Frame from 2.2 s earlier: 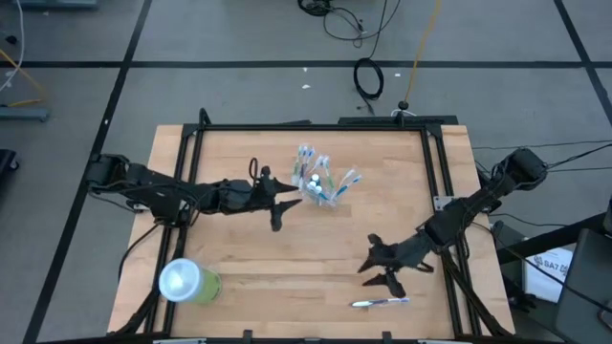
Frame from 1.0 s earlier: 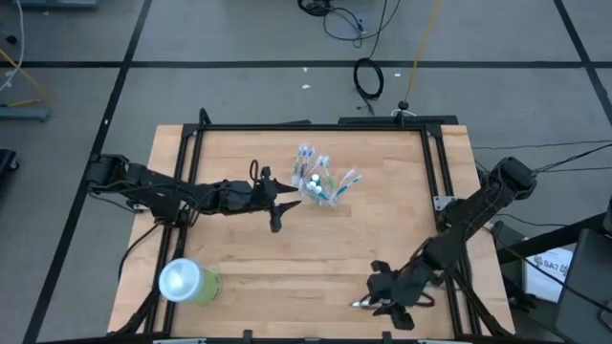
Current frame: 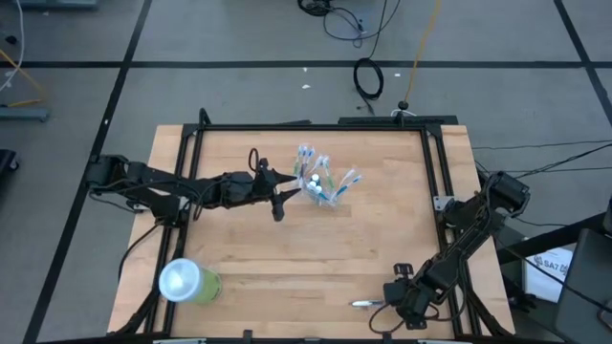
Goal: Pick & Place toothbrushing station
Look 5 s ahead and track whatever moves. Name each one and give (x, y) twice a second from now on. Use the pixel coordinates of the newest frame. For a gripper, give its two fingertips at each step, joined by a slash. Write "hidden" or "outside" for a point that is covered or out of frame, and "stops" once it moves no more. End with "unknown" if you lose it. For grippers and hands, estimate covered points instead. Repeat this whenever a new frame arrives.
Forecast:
white and purple toothbrush: (381, 302) (381, 303) (372, 289) (345, 255) (320, 233) (313, 228) (310, 225) (308, 223) (306, 220) (306, 215) (307, 209)
robot's left gripper: (297, 179)/(301, 189) (296, 173)/(300, 183) (300, 177)/(303, 187) (303, 188)/(304, 197) (301, 205)/(302, 213) (306, 213)/(307, 220) (310, 212)/(310, 219) (312, 211)/(312, 218) (312, 213)/(312, 217) (312, 213)/(312, 215) (312, 206)/(312, 208)
robot's right gripper: (400, 310)/(399, 301) (394, 297)/(393, 292) (387, 283)/(386, 282) (354, 236)/(354, 236) (323, 217)/(323, 217) (315, 212)/(315, 212) (314, 208)/(314, 208) (310, 203)/(310, 203) (310, 203)/(310, 203) (310, 203)/(310, 203) (322, 203)/(322, 200)

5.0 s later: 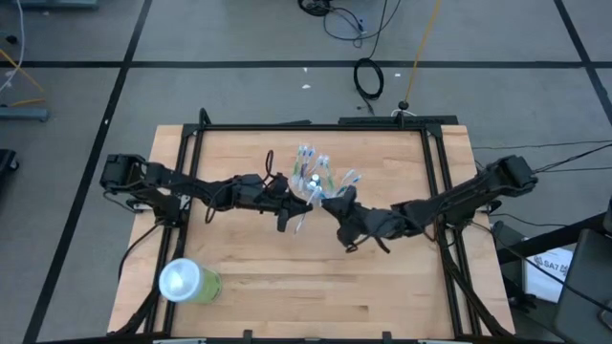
white and purple toothbrush: (307, 209) (309, 198) (314, 199) (320, 200) (323, 201) (324, 201) (324, 200) (330, 195) (338, 189) stops
robot's left gripper: (312, 206)/(312, 208) (313, 197)/(313, 199) (317, 190)/(316, 193) (325, 197)/(325, 200) (327, 198)/(327, 201) (326, 199)/(327, 202) (326, 198)/(326, 202) (325, 193)/(325, 199) (323, 189)/(326, 203) stops
robot's right gripper: (322, 203)/(322, 200) (342, 214)/(342, 207) (351, 205)/(351, 197) (338, 209)/(337, 193) (325, 204)/(325, 188) (317, 199)/(318, 184) (316, 193)/(316, 191) (321, 192)/(321, 191) (344, 176)/(344, 175) (336, 184)/(336, 183) (334, 188)/(335, 185)

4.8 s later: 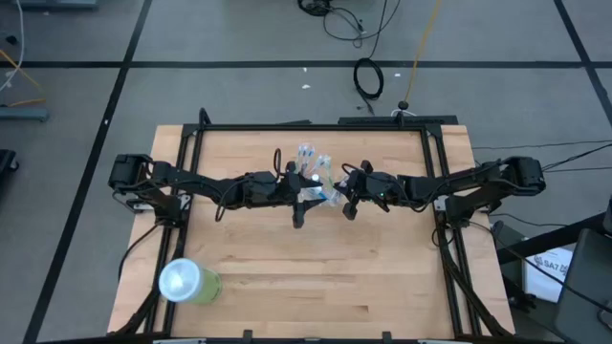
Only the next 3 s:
robot's left gripper: (323, 185)/(325, 200) (314, 185)/(317, 199) (277, 171)/(278, 173) (251, 169)/(251, 170) (239, 181)/(239, 181) (235, 191)/(235, 192) (237, 195)/(237, 197)
robot's right gripper: (333, 186)/(334, 185) (336, 190)/(339, 182) (366, 174)/(369, 166) (382, 185)/(382, 185) (391, 199)/(391, 199) (392, 201)/(392, 201) (389, 205)/(389, 205)

